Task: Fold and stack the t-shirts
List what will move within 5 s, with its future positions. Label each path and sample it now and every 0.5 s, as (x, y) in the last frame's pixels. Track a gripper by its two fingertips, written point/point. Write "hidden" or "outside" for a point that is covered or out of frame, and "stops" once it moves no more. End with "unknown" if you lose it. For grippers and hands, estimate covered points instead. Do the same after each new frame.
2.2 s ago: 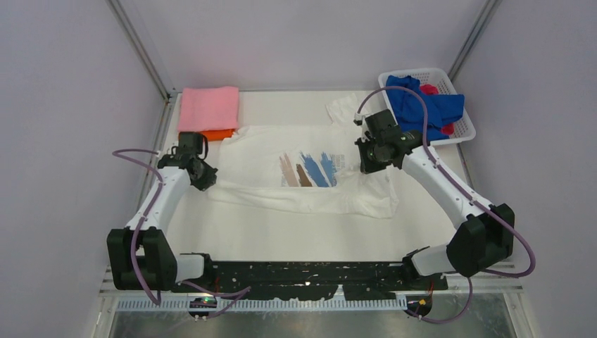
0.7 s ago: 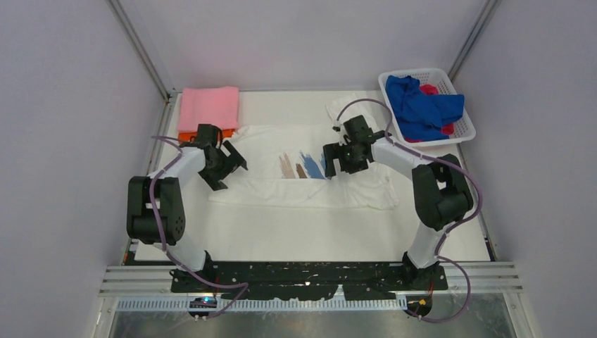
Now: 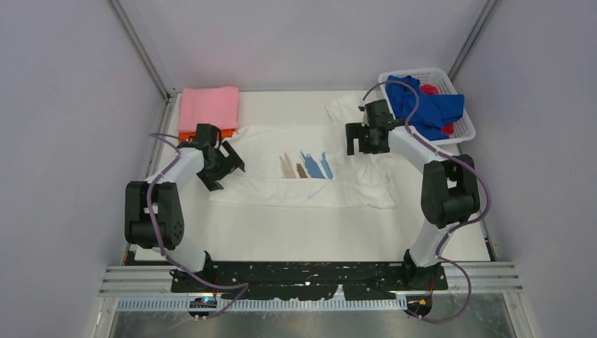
white printed t-shirt: (309, 162) (309, 162) (315, 171) (320, 187) (320, 200) (318, 206) stops
robot's left gripper: (223, 187)/(243, 170) (231, 187)/(251, 171) (235, 202)/(255, 186) (237, 219)/(257, 202) (235, 236)/(256, 219) (234, 243)/(255, 226) (230, 215)/(253, 199) (220, 178)/(238, 164) (225, 166)/(237, 156) stops
robot's right gripper: (347, 154)/(371, 152) (338, 188)/(362, 187) (349, 202)/(374, 202) (356, 223)/(382, 223) (358, 232)/(385, 232) (361, 235)/(389, 236) (366, 229)/(393, 232) (355, 201)/(381, 202) (356, 200)/(383, 200) (358, 198)/(386, 198) (359, 203)/(384, 208)

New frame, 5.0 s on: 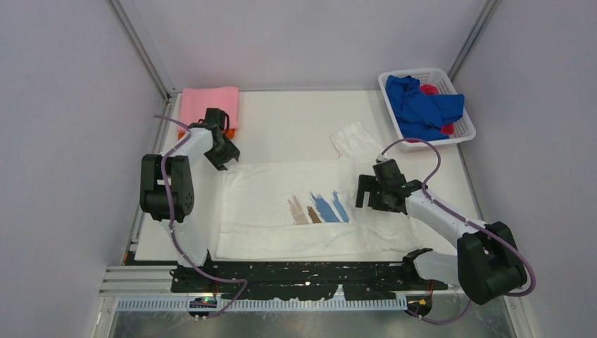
white printed t-shirt: (319, 206) (326, 204) (334, 205) stops
robot's left gripper: (227, 168)/(236, 160) (233, 167)/(242, 160) (240, 170)/(247, 164) (245, 161)/(246, 161) stops
robot's right gripper: (357, 203)/(383, 207) (371, 191)/(394, 201) (379, 193)/(401, 206) (381, 198)/(403, 211) (378, 196)/(401, 207) (370, 157)/(394, 164) (362, 114)/(382, 119) (360, 122)/(379, 124) (363, 130)/(375, 132) (372, 135)/(373, 136) (377, 136)/(378, 136)

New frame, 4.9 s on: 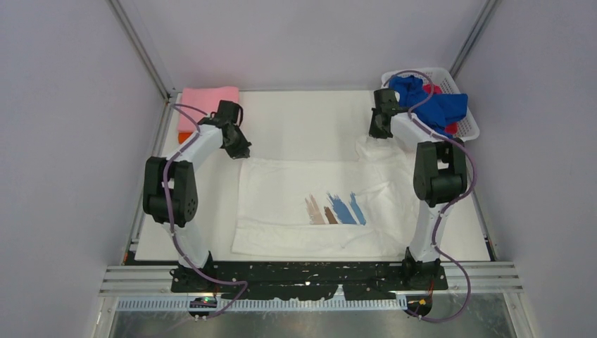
white printed t-shirt: (336, 206) (335, 209) (335, 214) (334, 221) stops
robot's left gripper: (247, 156)/(248, 155) (248, 168)/(248, 168) (246, 178)/(246, 177) (240, 188)/(241, 188) (238, 201)/(238, 200) (221, 213)/(244, 200) (248, 195)/(271, 184) (248, 208)/(271, 198) (244, 207)/(267, 197) (242, 209)/(265, 198) (238, 208)/(261, 197)
robot's right gripper: (375, 136)/(376, 136) (382, 154)/(384, 154) (393, 172)/(395, 173) (403, 197)/(405, 197) (395, 219)/(396, 219) (378, 232)/(409, 232) (360, 199)/(387, 204) (375, 225)/(402, 237) (354, 205)/(379, 213) (369, 226)/(395, 237) (377, 213)/(402, 229)

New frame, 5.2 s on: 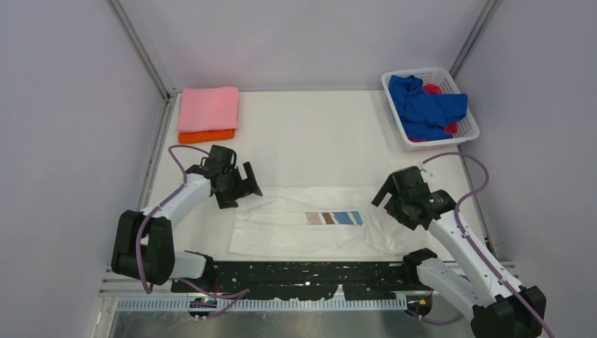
white printed t-shirt: (331, 222) (327, 216) (310, 198) (299, 177) stops
robot's left gripper: (237, 204)/(260, 193) (254, 202)/(276, 193) (250, 216)/(272, 205) (269, 219)/(289, 208) (284, 228)/(305, 219) (259, 230)/(283, 224) (252, 248)/(268, 245) (259, 253)/(265, 252) (262, 253)/(262, 253) stops
robot's right gripper: (375, 203)/(399, 219) (372, 201)/(392, 220) (336, 150)/(355, 164) (304, 114)/(321, 126) (285, 104)/(300, 117) (290, 97)/(309, 105) (320, 169)/(343, 171) (327, 224)/(349, 222) (321, 252)/(338, 249) (324, 254)/(330, 253) (329, 257)/(330, 257)

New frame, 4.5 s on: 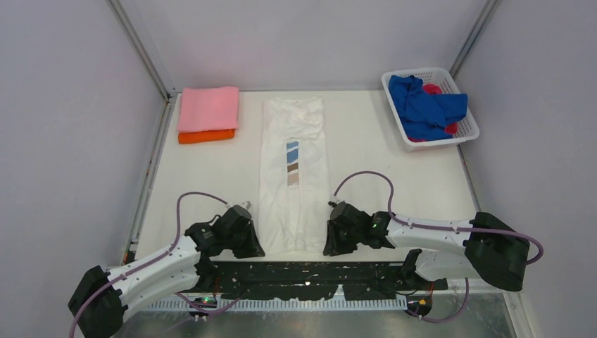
white printed t-shirt: (295, 176) (295, 178) (294, 171) (294, 158) (293, 151) stops
robot's left gripper: (263, 253)/(263, 253) (262, 256)/(263, 256) (270, 228)/(270, 228) (267, 185)/(268, 185) (265, 157)/(266, 157) (267, 141)/(267, 141) (255, 144)/(277, 135) (248, 178)/(270, 167) (250, 199)/(266, 191) (259, 193)/(265, 190) (265, 190)/(265, 189)
robot's right gripper: (325, 254)/(329, 254) (328, 257)/(329, 257) (319, 225)/(320, 224) (317, 183)/(318, 183) (316, 158)/(317, 158) (318, 144)/(318, 144) (312, 136)/(330, 143) (322, 164)/(341, 169) (317, 185)/(337, 188) (320, 189)/(334, 191) (322, 192)/(324, 192)

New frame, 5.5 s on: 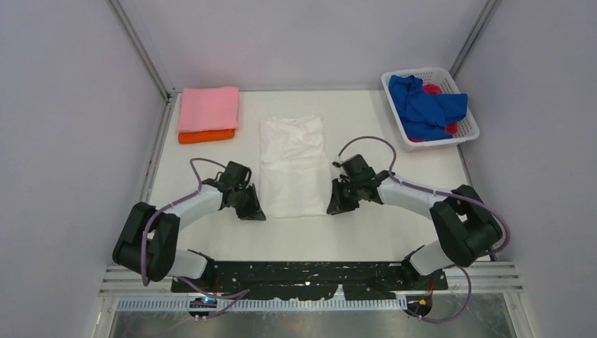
white printed t-shirt: (293, 167) (297, 177) (297, 166) (297, 158) (297, 155) (297, 156) (297, 157) (298, 162) (299, 175) (300, 190) (301, 188)
robot's left gripper: (264, 217)/(264, 217) (262, 211)/(263, 211) (261, 157)/(261, 157) (262, 139)/(262, 139) (265, 132)/(265, 132) (257, 135)/(278, 125) (272, 155)/(291, 144) (273, 175)/(292, 165) (267, 200)/(287, 191) (270, 173)/(292, 165) (271, 169)/(292, 160)
robot's right gripper: (329, 212)/(330, 212) (331, 206)/(332, 205) (331, 157)/(332, 158) (330, 139)/(330, 139) (327, 135)/(328, 135) (321, 128)/(338, 134) (296, 149)/(309, 154) (307, 168)/(322, 174) (310, 197)/(325, 201) (311, 181)/(326, 184) (313, 154)/(328, 162)

